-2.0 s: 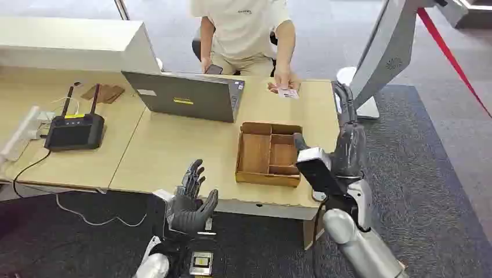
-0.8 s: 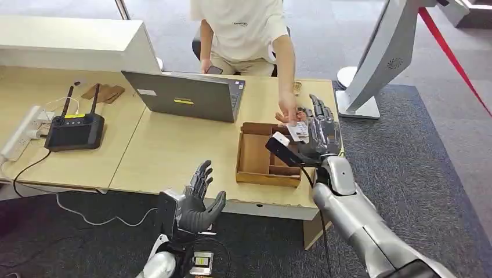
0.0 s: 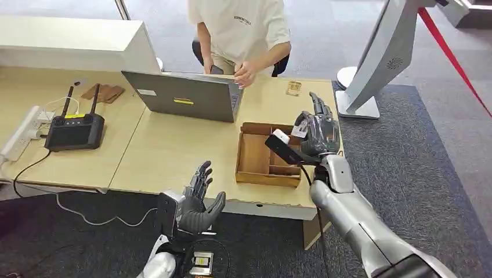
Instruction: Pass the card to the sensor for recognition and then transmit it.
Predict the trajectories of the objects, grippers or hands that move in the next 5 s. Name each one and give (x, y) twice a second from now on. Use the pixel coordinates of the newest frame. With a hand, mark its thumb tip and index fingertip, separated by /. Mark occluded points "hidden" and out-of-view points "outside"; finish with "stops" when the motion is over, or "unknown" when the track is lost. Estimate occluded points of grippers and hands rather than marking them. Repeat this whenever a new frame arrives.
white ID card: (301, 131) (309, 134) (348, 173) (359, 188) (353, 187) (346, 187) (343, 187) (341, 185) (336, 164) (327, 119) (306, 108)
left robot hand: (223, 193)/(209, 162) (221, 198)/(208, 167) (217, 201)/(203, 169) (216, 202)/(202, 170) (218, 202)/(203, 170) (220, 201)/(205, 170) (221, 201)/(206, 170) (220, 201)/(206, 169) (220, 199)/(205, 167) (224, 195)/(210, 163) (229, 193)/(216, 161)
right robot hand: (301, 134)/(297, 123) (310, 138)/(305, 125) (345, 177)/(344, 165) (355, 193)/(355, 182) (348, 192)/(347, 182) (342, 192)/(340, 183) (339, 192)/(337, 184) (338, 190)/(335, 182) (334, 168)/(330, 157) (327, 124)/(322, 110) (307, 114)/(300, 101)
human hand on the right: (237, 72)/(235, 80) (219, 72)/(215, 78) (219, 72)/(215, 78) (219, 72)/(216, 78) (220, 72)/(217, 79) (220, 72)/(218, 79) (221, 72)/(218, 79) (221, 72)/(219, 80) (234, 73)/(233, 82) (287, 78)/(292, 90) (299, 79)/(309, 91)

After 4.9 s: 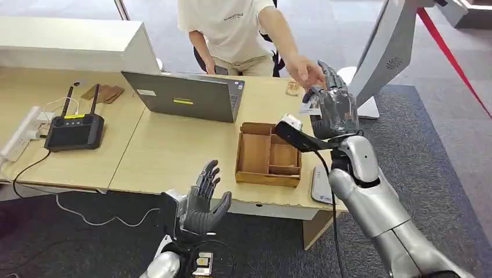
white ID card: (311, 108) (288, 112) (289, 114) (283, 102) (271, 85) (266, 91) (264, 87) stops
left robot hand: (229, 193)/(216, 161) (231, 195)/(218, 162) (230, 196)/(217, 163) (230, 196)/(217, 164) (229, 198)/(215, 166) (225, 203)/(211, 170) (212, 203)/(197, 171) (211, 200)/(196, 168) (214, 198)/(200, 166) (218, 196)/(204, 165) (220, 196)/(206, 164)
right robot hand: (312, 114)/(304, 100) (288, 118)/(280, 106) (289, 120)/(283, 110) (286, 122)/(283, 101) (282, 123)/(284, 81) (282, 127)/(291, 75) (290, 187)/(298, 133) (286, 202)/(297, 156) (285, 202)/(289, 159) (283, 200)/(285, 160) (282, 204)/(282, 164)
human hand on the right: (303, 78)/(314, 89) (282, 86)/(290, 101) (281, 97)/(289, 103) (278, 92)/(285, 99) (270, 77)/(274, 89) (254, 76)/(262, 88) (252, 74)/(261, 82) (254, 74)/(261, 81) (252, 72)/(260, 80) (226, 73)/(228, 81) (219, 73)/(221, 81)

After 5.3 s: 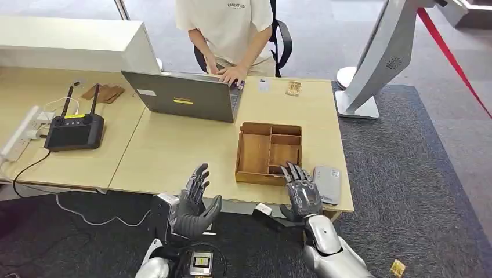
gold card: (284, 168) hidden hidden hidden hidden hidden hidden (283, 176) (278, 172) (280, 151) (288, 117)
right robot hand: (281, 207)/(281, 167) (278, 203)/(279, 164) (273, 197)/(274, 157) (271, 193)/(272, 154) (273, 191)/(273, 158) (279, 189)/(278, 165) (279, 188)/(277, 167) (281, 180)/(276, 174) (277, 177)/(270, 170) (282, 156)/(275, 146) (290, 122)/(284, 111)
human hand on the right: (218, 74)/(221, 81) (220, 72)/(222, 81) (221, 71)/(223, 81) (221, 71)/(223, 81) (221, 71)/(223, 81) (221, 71)/(223, 81) (222, 71)/(223, 81) (222, 71)/(224, 81) (232, 69)/(234, 80) (262, 85)/(264, 100) (281, 97)/(289, 105)

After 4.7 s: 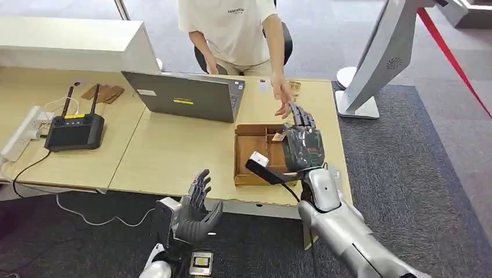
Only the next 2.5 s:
gold card: (281, 137) (291, 109) (292, 99) (290, 85) (293, 85) (294, 89)
left robot hand: (221, 201)/(208, 170) (228, 200)/(216, 168) (232, 200)/(221, 168) (233, 200)/(221, 168) (233, 203)/(221, 170) (226, 207)/(213, 171)
right robot hand: (285, 142)/(279, 131) (293, 114)/(286, 102) (293, 108)/(289, 91) (289, 110)/(290, 74) (296, 107)/(309, 67) (316, 135)/(343, 108)
human hand on the right: (277, 96)/(280, 114) (284, 95)/(293, 100) (286, 87)/(296, 90) (285, 74)/(294, 79) (288, 76)/(296, 81) (288, 84)/(296, 91)

